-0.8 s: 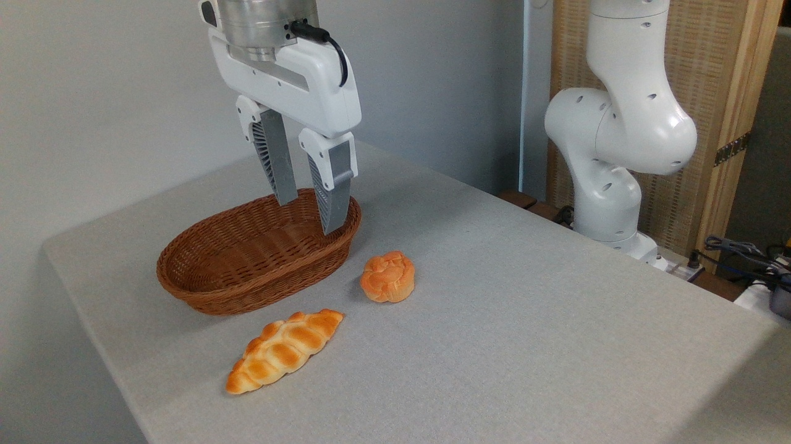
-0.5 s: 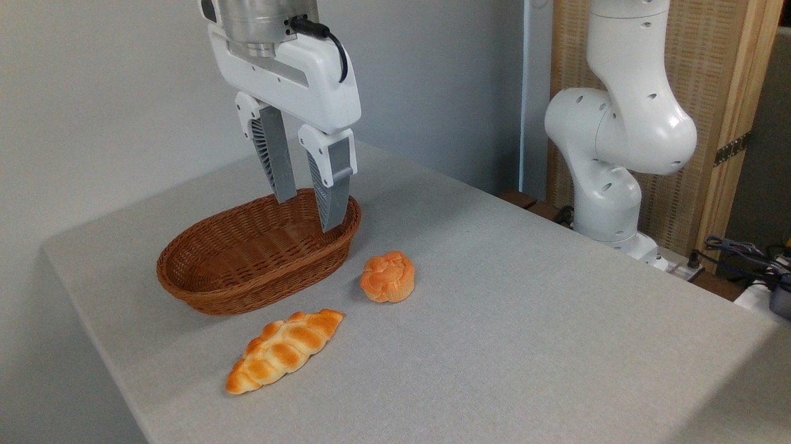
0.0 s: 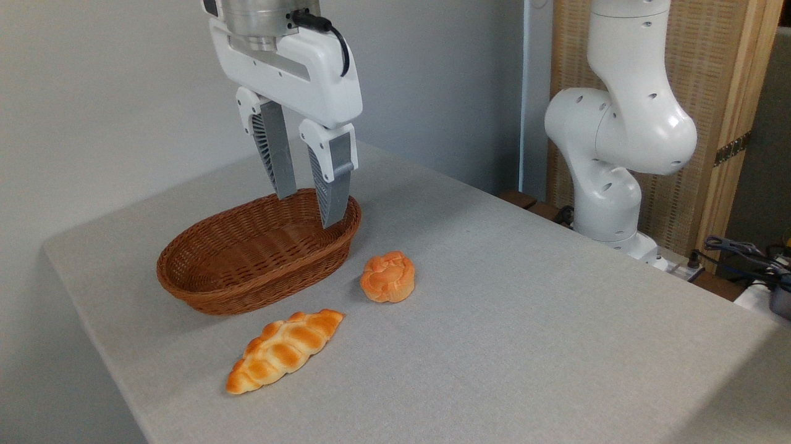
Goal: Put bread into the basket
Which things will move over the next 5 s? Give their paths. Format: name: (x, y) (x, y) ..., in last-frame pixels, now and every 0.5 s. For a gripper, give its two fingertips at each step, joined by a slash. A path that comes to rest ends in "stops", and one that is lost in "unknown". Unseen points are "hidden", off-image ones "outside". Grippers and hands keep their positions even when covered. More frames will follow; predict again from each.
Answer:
long braided bread: (283, 350) (283, 350) (283, 350) (282, 349) (267, 336) (245, 316) (239, 246) (243, 208) (251, 227) (262, 254) (266, 265)
robot gripper: (287, 195)/(332, 224) (274, 249)/(313, 283) (262, 304)/(293, 342) (260, 328)/(283, 361) (249, 319)/(266, 343) (228, 301)/(243, 319) (222, 234)/(236, 247) (225, 194)/(242, 210) (229, 194)/(251, 215) (235, 194)/(261, 217) (251, 195)/(287, 219)

